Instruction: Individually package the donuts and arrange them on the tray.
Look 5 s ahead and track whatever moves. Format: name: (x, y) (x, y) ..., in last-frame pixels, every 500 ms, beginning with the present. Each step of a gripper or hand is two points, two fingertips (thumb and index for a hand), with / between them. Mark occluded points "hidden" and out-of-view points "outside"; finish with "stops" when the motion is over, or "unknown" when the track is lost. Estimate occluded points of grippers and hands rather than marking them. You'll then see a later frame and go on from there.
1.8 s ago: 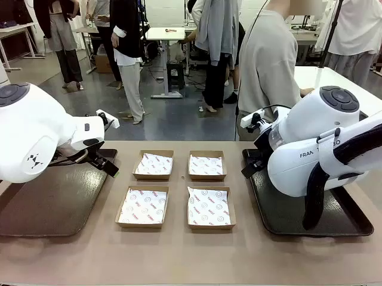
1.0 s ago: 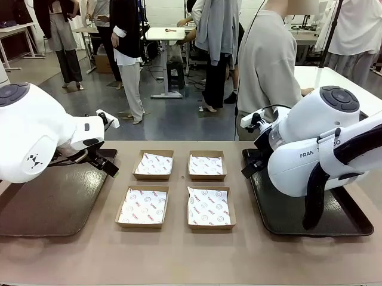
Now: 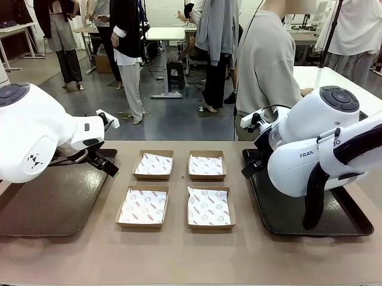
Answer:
small black serving tray: hidden hidden hidden hidden (290, 98) (248, 95) (219, 98) (200, 107) (182, 115) (173, 119) (169, 122)
red glazed donut: hidden hidden hidden hidden (269, 92) (229, 89) (203, 89) (188, 96) (173, 102) (161, 106) (155, 109)
chocolate sprinkled donut: hidden hidden hidden hidden (289, 99) (240, 96) (206, 98) (184, 106) (164, 114) (155, 120) (150, 123)
yellow sprinkled donut: hidden hidden hidden hidden (306, 94) (263, 94) (234, 98) (216, 108) (200, 118) (193, 122) (189, 124)
dark purple donut with white sprinkles: hidden hidden (303, 87) (294, 88) (285, 89) (250, 87) (227, 90) (215, 98) (203, 105) (193, 108) (188, 110)
hand on the left: (313, 89)/(315, 94) outside (297, 102)/(293, 109) (281, 102)/(277, 108) (265, 102)/(261, 107) (218, 93)/(214, 98) (186, 92)/(181, 96) (166, 99)/(161, 102) (147, 107)/(141, 108) (133, 113)/(127, 114) (127, 117)/(120, 118)
hand on the right: outside outside outside outside (303, 88)/(310, 88) (270, 89)/(277, 90) (249, 95)/(255, 97) (237, 105)/(243, 108) (226, 114)/(231, 118) (218, 116)/(224, 119) (213, 118)/(219, 120)
robot's left gripper: (116, 175)/(96, 163) (106, 172)/(86, 159) (91, 167)/(71, 154) (90, 151)/(70, 145) (59, 117)/(56, 134) (17, 132)/(15, 155) outside outside stops
robot's right gripper: (265, 162)/(245, 175) (273, 158)/(252, 172) (295, 153)/(273, 168) (294, 159)/(276, 160) (330, 152)/(332, 126) (365, 161)/(372, 131) (380, 174)/outside outside stops

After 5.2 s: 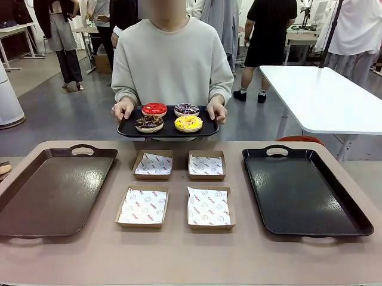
small black serving tray: (168, 122) (175, 117) (183, 114) (188, 112) (190, 110) stops
red glazed donut: (154, 110) (161, 105) (169, 102) (174, 100) (175, 99) stops
chocolate sprinkled donut: (149, 124) (156, 119) (165, 115) (170, 112) (173, 111) stops
yellow sprinkled donut: (188, 124) (194, 119) (201, 116) (206, 113) (208, 112) stops
dark purple donut with white sprinkles: (187, 110) (192, 106) (199, 103) (204, 102) (205, 101) stops
hand on the left: (126, 118)/(119, 119) (134, 113)/(128, 114) (143, 109)/(137, 111) (149, 107)/(143, 109) (150, 105)/(144, 108) (150, 105)/(145, 108) (151, 105)/(146, 107) stops
hand on the right: (212, 118)/(218, 120) (217, 114)/(223, 116) (224, 112)/(230, 114) (228, 110)/(234, 112) stops
robot's left gripper: outside outside outside outside (48, 101)/(29, 117) (106, 116)/(81, 121) (125, 136)/(100, 136) (143, 154)/(118, 153) (150, 159)/(126, 159) stops

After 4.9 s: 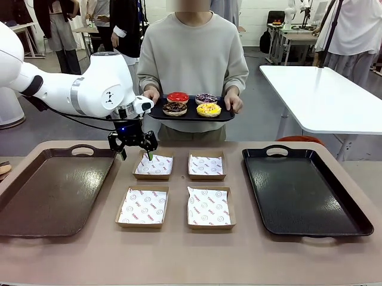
paper-lined cardboard box: (153, 164) (153, 164) (153, 164) (153, 164) (154, 165) (154, 165) (155, 163) (147, 146) (143, 132) stops
hand on the left: (153, 104)/(148, 106) (153, 104)/(147, 107) (154, 104)/(148, 107) (154, 105)/(149, 107) (155, 105)/(149, 107) (154, 105)/(149, 107) (154, 103)/(148, 105) (154, 102)/(148, 104) (153, 98)/(146, 101) (178, 97)/(189, 91) (173, 95)/(184, 92)
robot's left gripper: (151, 159)/(126, 159) (150, 160)/(126, 160) (153, 161)/(130, 161) (150, 163)/(132, 162) (142, 165)/(138, 164) (143, 165)/(139, 165) (141, 162)/(141, 162) (132, 140)/(131, 140) (126, 128)/(126, 128) stops

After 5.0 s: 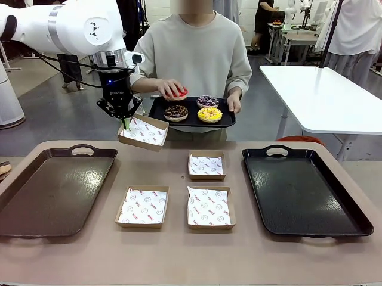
paper-lined cardboard box: (143, 132) (143, 132) (143, 132) (144, 133) (144, 133) (125, 129) (77, 126) (56, 142) (51, 153) stops
red glazed donut: (176, 93) (164, 110) (154, 125) (151, 131) (149, 135) (131, 130) (84, 128) (65, 144) (58, 155) stops
chocolate sprinkled donut: (175, 113) (176, 117) (177, 119) (177, 118) (174, 117) (169, 118) (168, 115) (171, 113) (172, 110) stops
dark purple donut with white sprinkles: (208, 102) (208, 104) (208, 105) (207, 105) (204, 105) (200, 107) (199, 105) (201, 103) (203, 101) stops
hand on the left: (173, 95)/(184, 92) (167, 108)/(178, 109) (161, 115)/(170, 120) (156, 100)/(156, 108) (151, 100)/(146, 108) (146, 111)/(142, 114) (145, 108)/(140, 111) (148, 106)/(143, 110) (150, 104)/(146, 107) (152, 101)/(147, 104) (152, 101)/(148, 104)
hand on the right: (231, 110)/(236, 112) (232, 112)/(237, 113) (232, 112)/(237, 114) (232, 111)/(237, 114) (229, 111)/(234, 114) (224, 113)/(230, 116) (223, 111)/(228, 113) (225, 109)/(230, 112) (226, 107)/(232, 109) stops
robot's left gripper: (126, 128)/(126, 128) (126, 128)/(126, 128) (126, 128)/(126, 128) (126, 128)/(126, 128) (126, 128)/(126, 128) (113, 123)/(113, 123) (59, 120)/(59, 120) (41, 140)/(41, 140) (35, 151)/(34, 151) stops
robot's right gripper: outside outside outside outside outside (364, 166)/(364, 136) (295, 120)/(279, 95) (267, 118)/(244, 103) (264, 128)/(239, 119) (256, 144)/(231, 136) (252, 147)/(228, 140)

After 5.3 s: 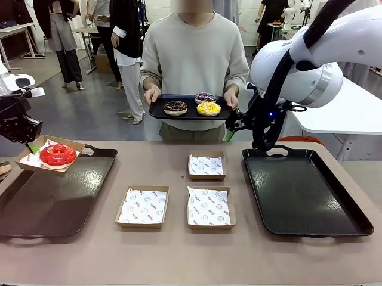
paper-lined cardboard box: (50, 155) (50, 155) (50, 155) (50, 155) (50, 155) (55, 157) (60, 159) (65, 163) (66, 165) stops
red glazed donut: (58, 156) (58, 156) (58, 156) (58, 156) (58, 156) (62, 158) (68, 161) (72, 165) (73, 167) stops
robot's left gripper: (35, 152)/(35, 152) (35, 152)/(35, 152) (35, 152)/(35, 152) (35, 152)/(35, 152) (35, 152)/(35, 152) (35, 152)/(35, 152) (44, 156)/(43, 156) (50, 160)/(49, 160) (50, 161)/(50, 161) (52, 164)/(51, 164) (52, 164)/(51, 164)
robot's right gripper: (252, 147)/(228, 140) (254, 150)/(229, 146) (240, 148)/(216, 146) (234, 155)/(210, 154) (235, 163)/(211, 162) (236, 166)/(212, 166) stops

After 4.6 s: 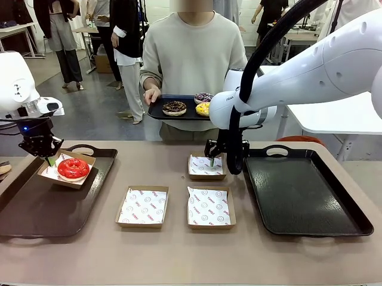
paper-lined cardboard box: (207, 165) (207, 165) (207, 165) (207, 165) (207, 165) (207, 164) (207, 164) (215, 145) (220, 136) (215, 129) (214, 129)
hand on the left: (152, 101)/(147, 104) (152, 102)/(147, 105) (152, 102)/(147, 105) (153, 102)/(148, 105) (153, 102)/(148, 105) (152, 102)/(148, 105) (152, 101)/(147, 104) (152, 101)/(147, 104) (153, 99)/(147, 103) (155, 78)/(146, 85) (197, 91)/(203, 90)
robot's left gripper: (52, 165)/(51, 165) (52, 164)/(52, 164) (54, 162)/(50, 162) (58, 162)/(48, 162) (63, 160)/(42, 161) (65, 158)/(39, 159) (66, 156)/(40, 158) (53, 130)/(33, 142) outside outside outside
robot's right gripper: (235, 166)/(212, 165) (235, 166)/(212, 165) (235, 166)/(212, 165) (231, 167)/(214, 166) (226, 167)/(218, 167) (222, 167)/(222, 167) (222, 165)/(222, 165) (233, 145)/(232, 145) (238, 135)/(238, 135) (234, 129)/(234, 129) (232, 128)/(232, 128)

